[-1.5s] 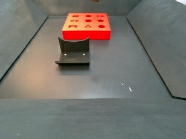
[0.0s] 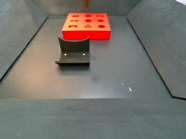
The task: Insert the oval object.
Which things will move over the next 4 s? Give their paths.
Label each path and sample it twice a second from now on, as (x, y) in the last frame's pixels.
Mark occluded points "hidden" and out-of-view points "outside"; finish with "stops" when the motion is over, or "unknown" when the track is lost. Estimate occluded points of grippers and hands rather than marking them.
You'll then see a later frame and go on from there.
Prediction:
brown oval peg: (85, 3) (86, 5) (87, 6) (92, 8) (88, 7) (88, 8) (89, 8) (88, 8) (87, 8)

